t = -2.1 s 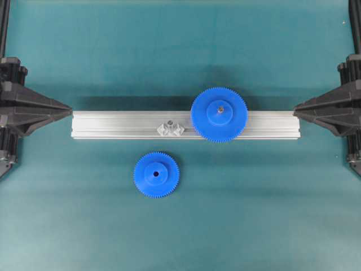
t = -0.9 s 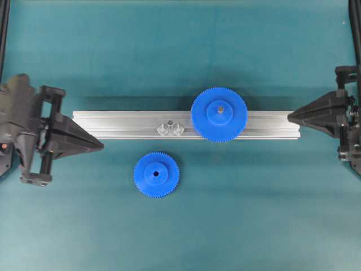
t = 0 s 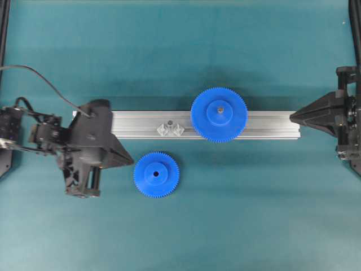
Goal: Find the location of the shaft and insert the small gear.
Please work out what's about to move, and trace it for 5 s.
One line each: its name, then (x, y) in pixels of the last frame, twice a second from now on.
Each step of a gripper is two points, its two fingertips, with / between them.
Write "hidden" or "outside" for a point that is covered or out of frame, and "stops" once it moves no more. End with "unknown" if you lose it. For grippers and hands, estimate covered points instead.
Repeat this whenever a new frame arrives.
left gripper: (133, 160)/(133, 164) (144, 165)/(144, 168) (152, 166)/(151, 171) (156, 165)/(155, 175) (157, 161)/(155, 181) (157, 160)/(155, 184) stops

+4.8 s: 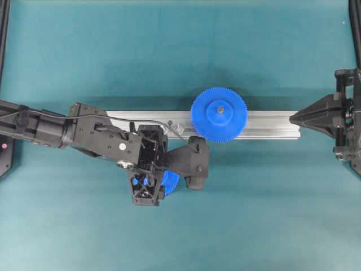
small blue gear: (156, 174) (156, 174) (156, 174) (156, 174) (156, 174) (157, 173) (157, 171) (160, 168) (160, 166) (166, 148) (172, 134)
left gripper: (157, 161)/(155, 187) (157, 160)/(156, 186) (157, 161)/(156, 186) (157, 162)/(156, 186) (157, 164)/(156, 185) (158, 163)/(156, 183) (159, 161)/(156, 181) (161, 158)/(159, 179) (162, 155)/(159, 176) (167, 138)/(165, 159) (172, 123)/(171, 144)

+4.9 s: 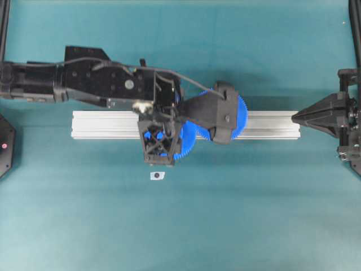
small blue gear: (171, 135) (175, 129) (175, 129) (171, 127) (170, 125) (171, 122) (171, 121) (171, 121) (171, 122) (171, 125) (171, 126)
left gripper: (171, 124)/(170, 146) (176, 118)/(175, 140) (175, 118)/(174, 139) (172, 117)/(171, 138) (171, 114)/(170, 135) (171, 111)/(170, 133) (172, 110)/(171, 132) (172, 110)/(171, 132) (171, 110)/(170, 132) (171, 107)/(170, 133) (171, 106)/(170, 134)

